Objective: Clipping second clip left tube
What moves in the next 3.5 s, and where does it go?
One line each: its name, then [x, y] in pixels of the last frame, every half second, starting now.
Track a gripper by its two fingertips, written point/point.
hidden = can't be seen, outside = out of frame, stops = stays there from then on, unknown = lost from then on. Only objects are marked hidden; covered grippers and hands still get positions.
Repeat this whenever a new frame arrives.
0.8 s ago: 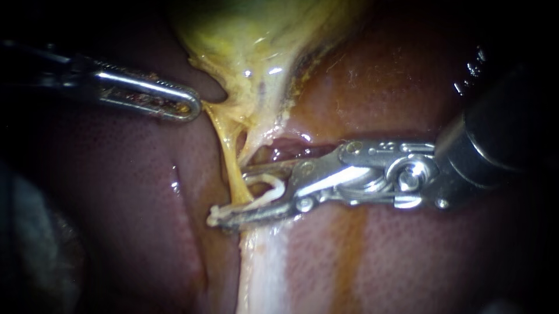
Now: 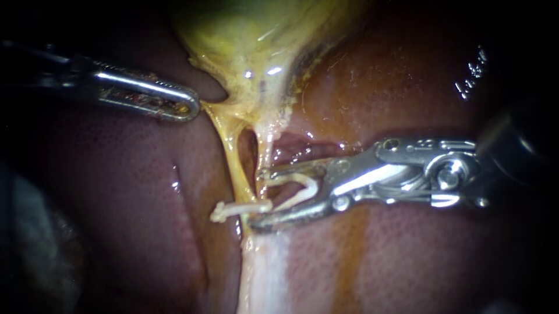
white surgical clip: [289, 193] [284, 192] [278, 192] [272, 191] [252, 191] [237, 207] [228, 223] [227, 218]
closed white surgical clip: [241, 210] [241, 210] [241, 210] [241, 210] [240, 211] [237, 218] [230, 228] [228, 225]
yellow tissue tube: [237, 173] [237, 173] [237, 173] [237, 173] [237, 173] [233, 175] [225, 180] [225, 180]
right gripper: [260, 174]/[249, 225] [256, 175]/[243, 223] [251, 175]/[237, 221] [246, 174]/[230, 219] [228, 174]/[211, 221] [208, 191]/[195, 240] [194, 209]/[185, 258] [190, 215]/[184, 239]

